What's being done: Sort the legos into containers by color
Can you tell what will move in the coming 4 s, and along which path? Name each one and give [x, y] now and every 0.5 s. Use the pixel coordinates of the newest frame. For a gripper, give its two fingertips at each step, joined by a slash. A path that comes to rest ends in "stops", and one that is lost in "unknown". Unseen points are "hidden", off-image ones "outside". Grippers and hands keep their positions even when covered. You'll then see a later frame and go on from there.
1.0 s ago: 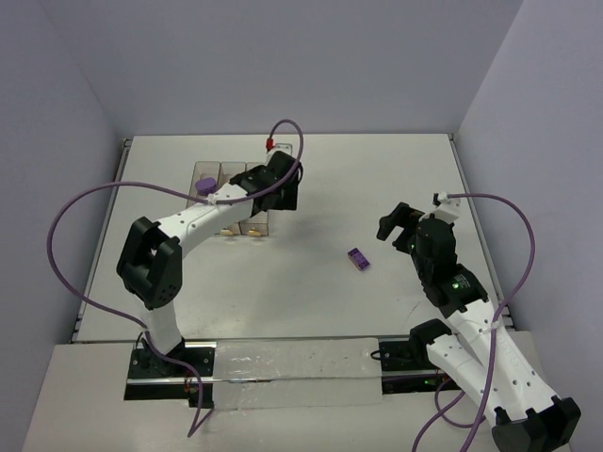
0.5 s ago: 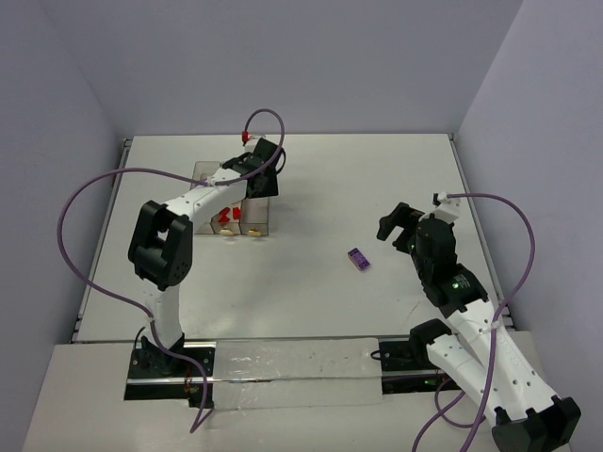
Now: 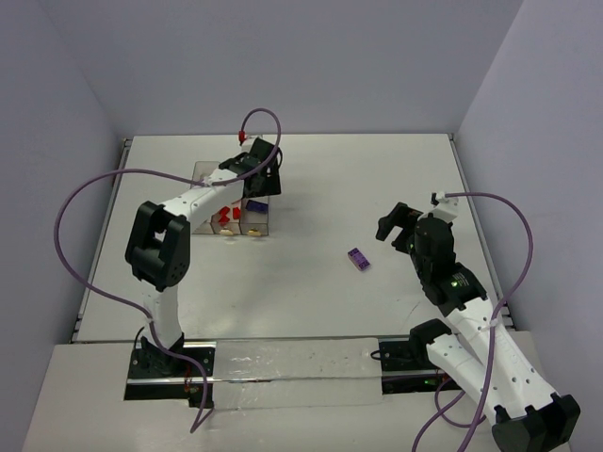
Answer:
purple rectangular lego brick: [359, 259] [359, 259] [359, 259] [359, 259] [356, 260] [339, 253] [292, 222] [228, 186] [197, 189]
robot's left gripper: [240, 193]/[269, 190] [313, 218]/[341, 222] [344, 241]/[371, 234] [343, 259]/[370, 253] [345, 258]/[362, 254] [335, 254]/[345, 252] [293, 209]/[303, 207] [202, 179]/[212, 174] [188, 188]/[196, 183]

